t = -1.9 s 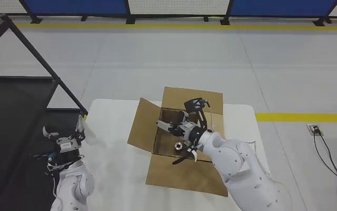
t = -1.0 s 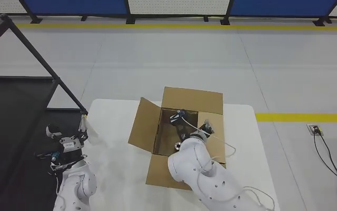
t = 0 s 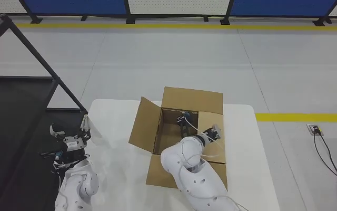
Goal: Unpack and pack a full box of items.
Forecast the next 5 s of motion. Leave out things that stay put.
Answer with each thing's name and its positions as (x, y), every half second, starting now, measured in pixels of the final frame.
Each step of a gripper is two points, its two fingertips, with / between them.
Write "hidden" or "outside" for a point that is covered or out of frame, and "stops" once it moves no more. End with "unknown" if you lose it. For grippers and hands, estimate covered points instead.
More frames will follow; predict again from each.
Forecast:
robot's left gripper: (51, 125)/(89, 118) (56, 122)/(94, 116) (60, 119)/(98, 114) (63, 117)/(100, 113) (64, 117)/(102, 113) (65, 117)/(103, 113) (63, 118)/(101, 114) (62, 118)/(100, 113) (51, 123)/(90, 115) (52, 122)/(90, 114) (54, 121)/(93, 114)
robot's right gripper: (194, 140)/(221, 129) (204, 138)/(235, 129) (221, 135)/(259, 134) (238, 145)/(278, 147) (236, 154)/(274, 154) (230, 154)/(264, 153) (229, 155)/(263, 152) (216, 131)/(253, 130) (178, 140)/(204, 124) (183, 147)/(204, 129) (182, 146)/(203, 130)

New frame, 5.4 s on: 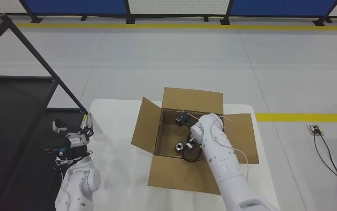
cardboard box: (191, 138) (191, 138) (191, 137) (191, 137) (191, 137) (191, 137) (191, 137) (189, 137) (187, 136) (184, 136) (183, 136)
large silver metal coupling: (190, 143) (190, 143) (191, 141) (192, 136) (192, 137) (220, 125) (259, 133) hidden hidden hidden hidden
small round metal bushing: (179, 148) (179, 148) (180, 147) (180, 147) (180, 147) (180, 147) (180, 147) (178, 147) (176, 146) (174, 146) (172, 146)
robot's left gripper: (53, 121)/(92, 114) (55, 120)/(94, 113) (57, 120)/(95, 113) (57, 119)/(96, 113) (58, 120)/(96, 114) (57, 121)/(95, 115) (61, 119)/(99, 114) (62, 117)/(101, 113) (62, 118)/(100, 113) (60, 120)/(98, 114) (60, 120)/(98, 115)
robot's right gripper: (183, 145)/(204, 129) (183, 148)/(203, 133) (186, 143)/(196, 135) (186, 139)/(196, 128) (188, 141)/(199, 129) (205, 129)/(219, 120) (262, 131)/(278, 130) (241, 150)/(252, 147) (229, 149)/(237, 145) (219, 145)/(227, 140) (225, 145)/(235, 140)

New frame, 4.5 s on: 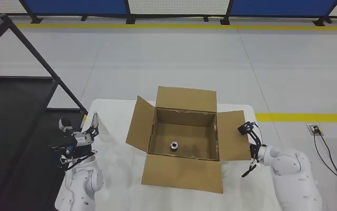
robot's left gripper: (60, 120)/(98, 114) (60, 120)/(98, 115) (63, 118)/(101, 113) (63, 117)/(101, 113) (63, 117)/(101, 112) (63, 117)/(101, 112) (61, 118)/(100, 113) (61, 119)/(99, 114) (60, 118)/(99, 113) (50, 123)/(89, 115) (41, 128)/(80, 118)
robot's right gripper: (219, 145)/(227, 140) (225, 145)/(235, 140) (236, 159)/(247, 151) (237, 160)/(248, 154) (238, 161)/(249, 155) (237, 162)/(257, 150) (237, 161)/(259, 149) (238, 159)/(261, 147) (247, 129)/(277, 123) (195, 134)/(220, 117) (173, 140)/(196, 121)

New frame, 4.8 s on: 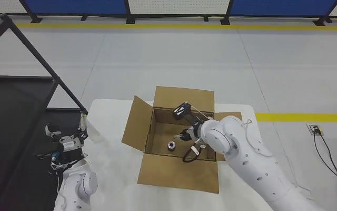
small round metal bushing: (171, 146) (171, 146) (171, 146) hidden hidden hidden hidden hidden (234, 138) (258, 156) (257, 164)
robot's left gripper: (47, 126)/(85, 117) (39, 128)/(77, 118) (41, 127)/(80, 118) (41, 127)/(80, 118) (44, 126)/(83, 117) (50, 122)/(88, 115) (52, 120)/(91, 114) (53, 119)/(92, 112) (67, 111)/(105, 108) (70, 111)/(108, 109) (70, 112)/(107, 109)
robot's right gripper: (174, 139)/(196, 121) (173, 142)/(195, 124) (164, 154)/(181, 133) (163, 155)/(177, 140) (164, 142)/(167, 138) (160, 139)/(162, 134) (165, 145)/(167, 139) (169, 134)/(173, 128) (240, 141)/(245, 138) (259, 158)/(265, 157) (256, 167)/(261, 166)

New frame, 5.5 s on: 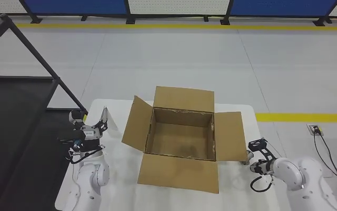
robot's left gripper: (70, 112)/(108, 109) (69, 113)/(107, 109) (64, 115)/(101, 111) (61, 119)/(97, 116) (62, 118)/(98, 116) (59, 116)/(95, 114) (56, 112)/(92, 110) stops
robot's right gripper: (252, 168)/(258, 166) (247, 164)/(272, 158) (227, 138)/(257, 123) (179, 141)/(202, 120) (174, 141)/(198, 123) (174, 148)/(196, 128) (173, 151)/(192, 129) (173, 151)/(192, 129) (173, 151)/(192, 129) (175, 158)/(190, 133) (177, 163)/(183, 135)

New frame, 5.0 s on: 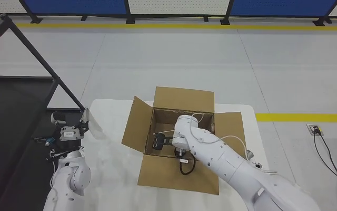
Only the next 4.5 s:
robot's right gripper: (177, 163)/(183, 135) (177, 167)/(182, 138) (176, 167)/(181, 138) (176, 167)/(181, 138) (168, 157)/(179, 130) (171, 157)/(186, 130) (170, 150)/(188, 121) (229, 145)/(254, 126) (237, 153)/(252, 141) (236, 146)/(244, 142)

